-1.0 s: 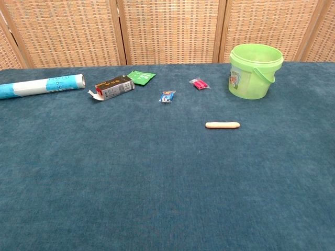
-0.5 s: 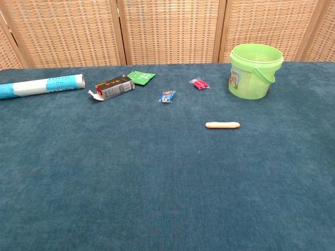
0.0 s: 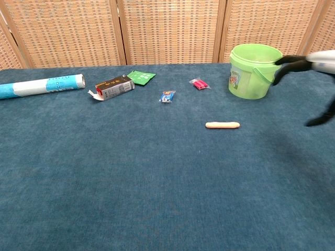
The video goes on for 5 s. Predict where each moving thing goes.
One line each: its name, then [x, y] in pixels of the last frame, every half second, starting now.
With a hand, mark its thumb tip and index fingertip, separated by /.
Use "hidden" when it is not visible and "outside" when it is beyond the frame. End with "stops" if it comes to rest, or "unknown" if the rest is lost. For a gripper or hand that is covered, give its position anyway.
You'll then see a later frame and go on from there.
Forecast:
peach clay stick: [222, 125] [222, 125] [222, 125] [222, 125] [224, 126] [212, 119] [168, 93] [110, 95] [115, 103] [115, 107] [119, 106]
left robot hand: outside outside outside outside outside outside [5, 25]/[16, 0] [36, 81]/[74, 21] [60, 106]/[92, 65] [88, 113]/[104, 90] [107, 112]/[119, 95]
right robot hand: [307, 124]/[274, 84] [237, 118]/[229, 105] [230, 124]/[225, 116] [230, 129]/[226, 120] [230, 130]/[228, 123] [218, 123]/[218, 116] [177, 99]/[178, 92] [123, 102]/[124, 95] [126, 109]/[128, 102] [127, 112]/[128, 106] [130, 112]/[132, 105]

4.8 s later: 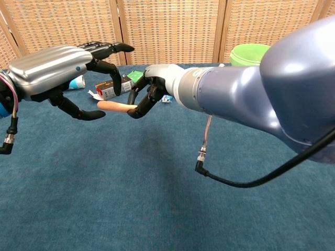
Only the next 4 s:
peach clay stick: [117, 107] [122, 105] [126, 105] [128, 105] [131, 100] [133, 88] [127, 76] [141, 73] [250, 92]
left robot hand: [104, 113]/[118, 95] [110, 111]/[121, 97] [116, 110]/[124, 99] [119, 108]/[125, 100] [113, 99]/[118, 93] [93, 83]/[99, 76] [48, 60]/[53, 52] [0, 41]/[0, 32] outside
right robot hand: [129, 112]/[130, 105] [133, 111]/[134, 104] [136, 110]/[138, 104] [138, 110]/[140, 103] [147, 106]/[149, 100] [168, 99]/[169, 93] [202, 94]/[203, 88] [234, 93]/[235, 86] [252, 94]/[253, 87]

